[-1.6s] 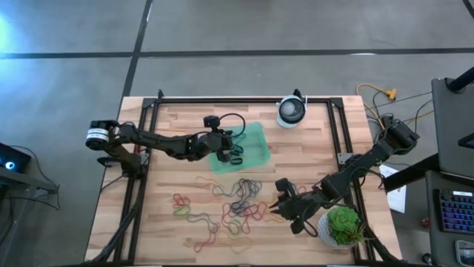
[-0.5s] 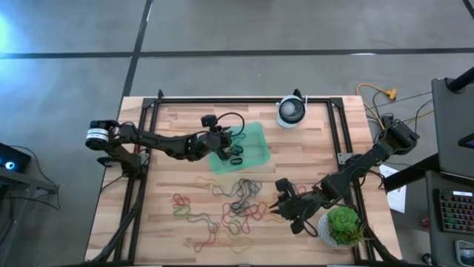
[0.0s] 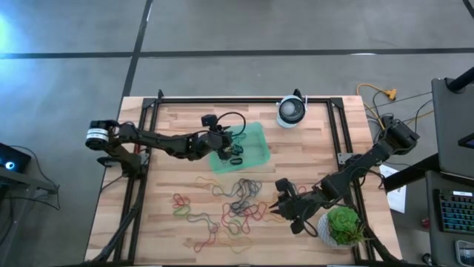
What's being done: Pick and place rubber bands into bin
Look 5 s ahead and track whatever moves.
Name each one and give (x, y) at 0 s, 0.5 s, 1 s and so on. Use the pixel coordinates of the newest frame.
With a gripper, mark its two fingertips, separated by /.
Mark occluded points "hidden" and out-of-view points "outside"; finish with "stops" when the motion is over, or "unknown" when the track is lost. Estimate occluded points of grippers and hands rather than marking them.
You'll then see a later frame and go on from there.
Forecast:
robot's left gripper: (229, 125)/(231, 130) (229, 131)/(230, 136) (214, 157)/(214, 163) (203, 189)/(203, 194) (200, 198)/(199, 204) stops
robot's right gripper: (271, 211)/(270, 208) (271, 211)/(270, 208) (271, 210)/(270, 208) (267, 213)/(267, 211) (270, 214)/(269, 211) (277, 204)/(277, 201) (281, 193)/(281, 190) (283, 193)/(283, 190) stops

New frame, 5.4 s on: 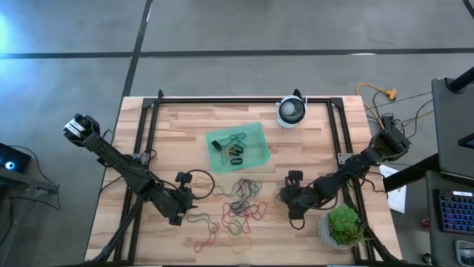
dark green rubber band: hidden hidden hidden hidden (240, 133) (239, 136) (236, 140) stops
robot's left gripper: (199, 201)/(198, 206) (199, 201)/(198, 206) (199, 201)/(198, 206) (199, 201)/(198, 206) (199, 200)/(198, 206) (199, 200)/(198, 206) (199, 200)/(198, 206) (191, 202)/(190, 207) stops
robot's right gripper: (284, 194)/(284, 194) (280, 192)/(280, 192) (269, 186)/(269, 186) (260, 169)/(260, 169) (244, 137)/(244, 137) (239, 131)/(239, 131) (241, 139)/(241, 134) (249, 174)/(247, 168) (260, 212)/(257, 208) (270, 231)/(268, 228) (272, 234)/(270, 232)

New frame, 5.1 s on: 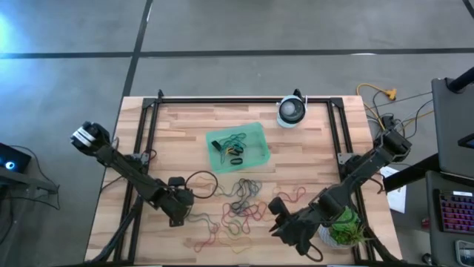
light green rubber band: (181, 211) (182, 211) (182, 211) hidden hidden (221, 154) (225, 141) (228, 139) stops
robot's left gripper: (188, 204)/(188, 209) (188, 204)/(188, 209) (187, 207)/(187, 208) (195, 206)/(194, 206) (215, 178)/(215, 178) (222, 149)/(222, 149) (227, 135)/(227, 136) (226, 135)/(226, 135) (226, 133)/(226, 137) (206, 154)/(206, 158) (203, 176)/(202, 181)
robot's right gripper: (272, 234)/(270, 232) (272, 234)/(270, 232) (271, 233)/(270, 230) (271, 232)/(270, 230) (270, 227)/(269, 225) (271, 227)/(270, 224) (271, 227)/(270, 224) (271, 226)/(270, 224) (272, 226)/(270, 223) (263, 221)/(262, 219) (249, 208)/(248, 205)

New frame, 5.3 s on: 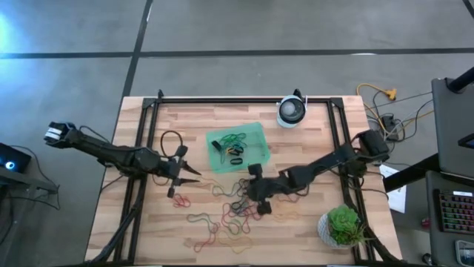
robot's right gripper: (243, 192)/(243, 189) (246, 187)/(246, 184) (244, 197)/(243, 194) (247, 198)/(246, 196) (247, 198)/(246, 196) (248, 201)/(247, 199) (246, 199)/(245, 196) (247, 198)/(247, 197) (247, 200)/(246, 195) stops

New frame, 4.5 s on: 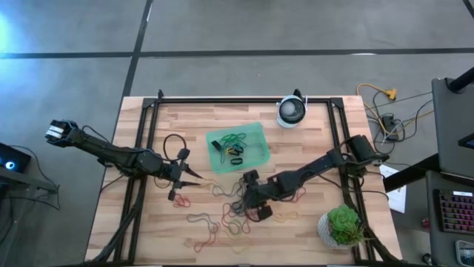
black rubber band: (240, 203) (240, 203) (241, 203) (243, 201) (250, 197) (256, 193) (254, 186) (253, 179) (247, 168) (240, 153) (232, 139)
robot's right gripper: (247, 199)/(245, 194) (247, 197)/(246, 193) (247, 197)/(247, 196) (248, 203)/(248, 203) (250, 207)/(250, 207) (263, 187)/(263, 187) (262, 193)/(262, 193) (261, 180)/(261, 180) (244, 142)/(244, 141) (241, 131)/(241, 131) (239, 135)/(240, 133)

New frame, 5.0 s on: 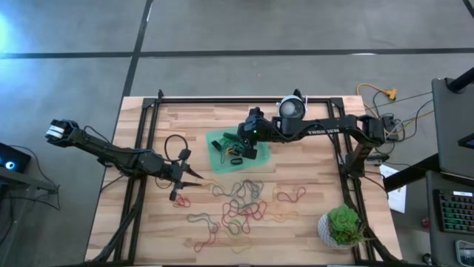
robot's left gripper: (203, 179)/(202, 184) (203, 179)/(202, 184) (200, 181)/(199, 186) (197, 190)/(196, 194) (190, 203)/(189, 206) (185, 205)/(184, 209) (182, 204)/(182, 208) (181, 203)/(181, 207) (179, 201)/(179, 202) (187, 197)/(187, 197) (208, 167)/(208, 167)
robot's right gripper: (239, 135)/(240, 133) (243, 142)/(244, 135) (251, 173)/(250, 167) (260, 216)/(258, 212) (266, 231)/(264, 228) stops

